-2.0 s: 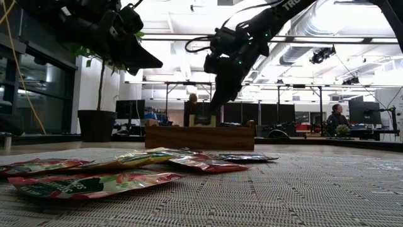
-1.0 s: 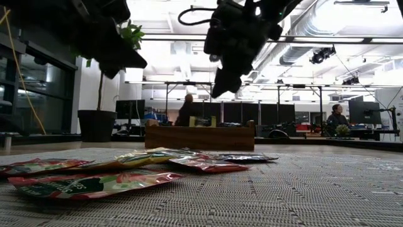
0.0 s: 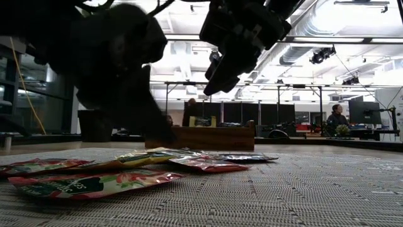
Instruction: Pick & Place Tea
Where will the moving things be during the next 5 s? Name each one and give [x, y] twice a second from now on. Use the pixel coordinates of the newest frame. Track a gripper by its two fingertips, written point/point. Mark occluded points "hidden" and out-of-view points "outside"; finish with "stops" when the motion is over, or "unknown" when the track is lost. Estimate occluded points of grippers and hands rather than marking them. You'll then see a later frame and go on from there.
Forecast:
black tea packet: [244, 158] [244, 158] [245, 158] [245, 158] [245, 158] [245, 157] [244, 157] [246, 157] [250, 158] stops
robot's left gripper: [173, 131]/[173, 131] [164, 140]/[164, 140] [159, 154]/[159, 154] [156, 156]/[156, 156] [155, 157]/[155, 157] [156, 157]/[156, 157] [156, 157]/[156, 157] [156, 157]/[156, 157] [157, 156]/[157, 156] [172, 144]/[172, 144] [147, 85]/[147, 85]
robot's right gripper: [209, 87]/[205, 92] [211, 88]/[207, 94] [215, 88]/[212, 96] [211, 94]/[208, 113] [204, 128]/[203, 144] [200, 142]/[199, 156] [196, 146]/[195, 157] [196, 154]/[196, 154] [196, 151]/[196, 151] [198, 149]/[198, 149] [199, 151]/[199, 151]

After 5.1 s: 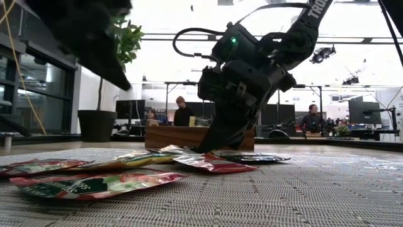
yellow tea packet: [181, 152] [188, 123] [196, 99] [204, 92] [202, 96] [201, 106] [203, 116] [201, 120] [203, 129] stops
robot's left gripper: [130, 81]/[130, 81] [98, 84]/[98, 84] [101, 91]/[101, 91] [98, 86]/[98, 86] [97, 86]/[97, 86] [97, 86]/[97, 86] [97, 86]/[97, 86] [97, 86]/[97, 86] [97, 86]/[97, 86] [127, 85]/[127, 85] [143, 99]/[143, 99]
robot's right gripper: [199, 150]/[199, 150] [200, 109]/[200, 109] [207, 70]/[207, 70] [212, 79]/[212, 79] [210, 89]/[210, 89] [206, 101]/[206, 101] [208, 110]/[208, 110] [205, 109]/[205, 109] [205, 108]/[206, 110] [210, 83]/[211, 88] [217, 89]/[217, 96]

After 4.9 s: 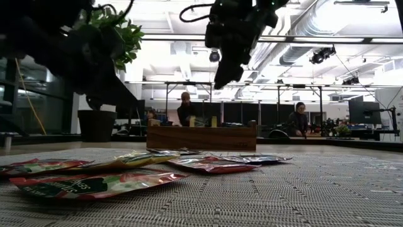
black tea packet: [175, 151] [175, 151] [175, 151] [175, 148] [175, 146] [175, 146] [175, 147] [175, 146] [175, 146] [174, 142] [190, 125]
robot's left gripper: [140, 99]/[140, 99] [157, 125]/[157, 125] [157, 143]/[157, 143] [151, 155]/[151, 155] [150, 156]/[150, 156] [150, 156]/[150, 156] [150, 156]/[150, 156] [150, 156]/[150, 156] [149, 157]/[149, 157] [155, 117]/[155, 117] [137, 104]/[137, 104]
robot's right gripper: [216, 83]/[216, 89] [212, 102]/[213, 110] [206, 101]/[208, 108] [196, 104]/[203, 113] [192, 127]/[204, 137] [179, 128]/[190, 140] [190, 141]/[201, 151] [186, 138]/[195, 146] [191, 141]/[191, 142] [194, 142]/[194, 142] [195, 96]/[195, 96]

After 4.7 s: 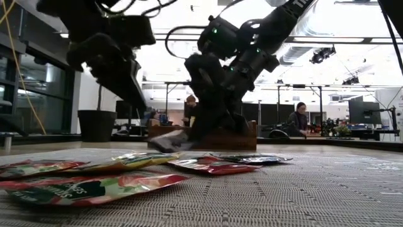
black tea packet: [174, 141] [200, 114] [227, 88] [240, 84] [235, 107] [235, 112] [236, 121] [237, 128] [238, 132] stops
robot's left gripper: [146, 104]/[146, 104] [140, 103]/[140, 103] [145, 93]/[145, 93] [138, 75]/[138, 75] [136, 76]/[136, 76] [135, 77]/[135, 77] [135, 78]/[135, 78] [135, 78]/[135, 78] [135, 79]/[135, 79] stops
robot's right gripper: [191, 135]/[192, 136] [213, 74]/[213, 74] [257, 65]/[257, 65] [248, 77]/[248, 77] [242, 99]/[242, 99] [241, 102]/[241, 102] [242, 110]/[242, 110] [242, 114]/[242, 114] [243, 122]/[243, 122] [242, 121]/[242, 121] [242, 114]/[240, 116]

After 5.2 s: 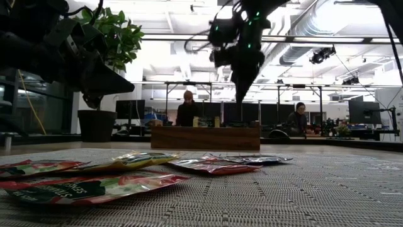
robot's left gripper: [134, 81]/[134, 81] [132, 81]/[132, 81] [145, 73]/[145, 73] [146, 109]/[146, 109] [224, 104]/[224, 104] [224, 122]/[224, 122] [215, 133]/[215, 133] [213, 135]/[213, 135] stops
robot's right gripper: [240, 101]/[239, 104] [234, 81]/[231, 87] [256, 97]/[250, 104] [278, 109]/[277, 110] [285, 119]/[285, 119] [278, 135]/[277, 135] [296, 173]/[296, 173] [287, 148]/[287, 148] [270, 142]/[270, 142] [269, 161]/[269, 161] [268, 166]/[268, 166]

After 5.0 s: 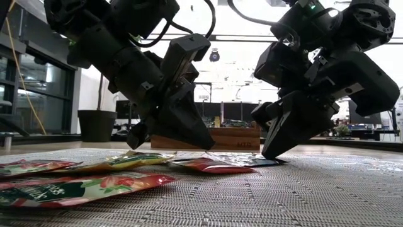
black tea packet: [248, 160] [248, 160] [245, 160] [234, 157] [231, 154] [232, 153] [237, 147] [242, 129] [235, 96] [223, 68] [216, 66]
robot's left gripper: [212, 137]/[212, 137] [202, 148]/[212, 137] [205, 149]/[222, 127] [205, 149]/[221, 127] [208, 147]/[224, 128] [216, 138]/[217, 137] [219, 135]/[219, 134] [229, 115]/[229, 115] [222, 84]/[222, 84] [213, 53]/[213, 53] [211, 50]/[211, 50]
robot's right gripper: [268, 166]/[268, 166] [270, 167]/[270, 167] [265, 163]/[265, 163] [250, 154]/[250, 154] [248, 151]/[248, 151] [247, 150]/[247, 150] [248, 148]/[248, 148] [240, 73]/[240, 73] [254, 32]/[254, 33] [262, 25]/[262, 26] [252, 30]/[251, 39]

